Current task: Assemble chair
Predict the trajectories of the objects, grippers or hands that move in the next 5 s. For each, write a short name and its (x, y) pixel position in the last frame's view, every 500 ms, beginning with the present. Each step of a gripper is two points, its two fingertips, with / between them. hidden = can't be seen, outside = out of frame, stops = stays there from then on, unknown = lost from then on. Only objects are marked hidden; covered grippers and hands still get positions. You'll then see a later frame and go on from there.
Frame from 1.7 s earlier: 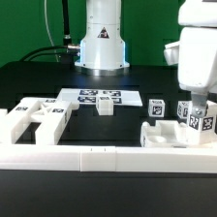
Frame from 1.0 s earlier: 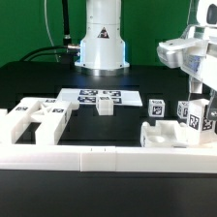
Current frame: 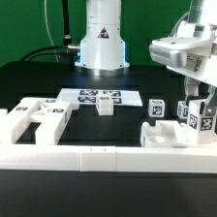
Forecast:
gripper: (204, 113)/(194, 108) (198, 113)/(197, 108) (195, 111)/(203, 108) (190, 109)/(207, 109) (193, 108)/(212, 110) (195, 108)/(213, 112) (199, 108)/(213, 112) (193, 107)/outside (188, 110)/outside (189, 113)/outside (189, 114)/outside

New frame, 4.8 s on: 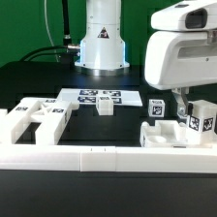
white chair leg: (201, 124) (200, 124) (200, 124) (196, 124) (191, 124) (188, 125) stops
white chair seat: (178, 138) (177, 137) (176, 137) (172, 137) (167, 136) (165, 137) stops
gripper: (189, 114)/outside (195, 113)/(211, 109) (195, 112)/(211, 110) (188, 112)/(207, 112) (180, 111)/(200, 113) (158, 77)/(199, 79) (155, 78)/(197, 80) (94, 86)/(129, 87) (88, 94)/(122, 95) (93, 98)/(126, 98) (92, 101)/(125, 99)

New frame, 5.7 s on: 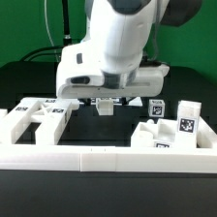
white chair leg: (104, 104) (104, 104) hidden hidden (112, 97) (123, 86) (130, 78) (131, 85) (132, 87) (133, 91) (135, 99)
gripper: (90, 104)/(120, 103) (88, 103)/(118, 102) (88, 104)/(118, 103) (96, 104)/(110, 103) (112, 83)/(126, 83) (113, 83)/(127, 82) (122, 73)/(137, 72) (124, 73)/(140, 72) (122, 76)/(138, 76) (122, 67)/(140, 67) (125, 79)/(144, 79)

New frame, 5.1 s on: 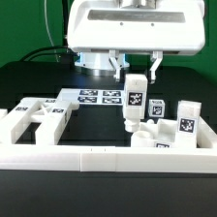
white chair leg: (188, 125) (188, 125) (188, 125) (188, 125) (188, 125) (188, 124) (189, 123) (190, 123) stops
white chair leg: (135, 101) (139, 102) (145, 105) (148, 107) (149, 108) (149, 108) (149, 108) (150, 110) (150, 114) (150, 116) (149, 116)
gripper: (125, 81)/(144, 82) (132, 82)/(150, 82) (133, 86)/(151, 86) (141, 88)/(159, 89) (138, 89)/(156, 89) (138, 89)/(157, 89) (138, 89)/(157, 89) (138, 90)/(156, 90) (140, 95)/(158, 96) (138, 98)/(160, 99) (123, 92)/(164, 93)

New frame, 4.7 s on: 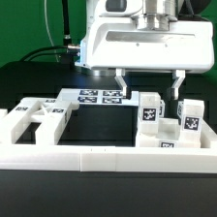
white chair leg: (192, 123) (192, 123) (192, 123) (192, 123) (192, 123) (192, 123) (197, 121) (200, 122) stops
white chair leg: (149, 116) (149, 116) (149, 116) (149, 116) (149, 116) (148, 116) (151, 117) (156, 119) (158, 120) stops
white chair seat: (168, 136) (168, 136) (168, 136) (168, 136) (168, 136) (168, 136) (172, 135) (175, 136) stops
gripper: (130, 98)/(168, 99) (115, 86)/(158, 88) (118, 89)/(160, 90) (124, 93)/(166, 92) (128, 101)/(167, 99) (139, 100)/(157, 99) (142, 100)/(160, 100) (148, 102)/(163, 104) (150, 102)/(160, 105) (145, 100)/(175, 106) (139, 101)/(181, 104)

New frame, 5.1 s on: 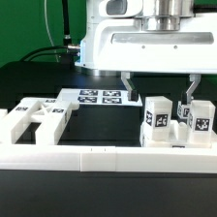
white chair leg: (201, 123) (201, 123) (201, 123) (201, 123) (201, 123) (201, 123) (201, 124) (203, 126) (204, 127) stops
white chair seat: (176, 137) (176, 137) (176, 137) (176, 137) (176, 137) (176, 137) (176, 138) (177, 139) (178, 140) stops
gripper: (137, 100)/(180, 103) (133, 101)/(176, 101) (133, 102)/(169, 100) (145, 103)/(166, 99) (151, 104)/(159, 100) (167, 110)/(153, 102) (162, 109)/(153, 104) (159, 108)/(156, 105) (155, 108)/(161, 106) (152, 107)/(166, 107) (154, 106)/(172, 108)

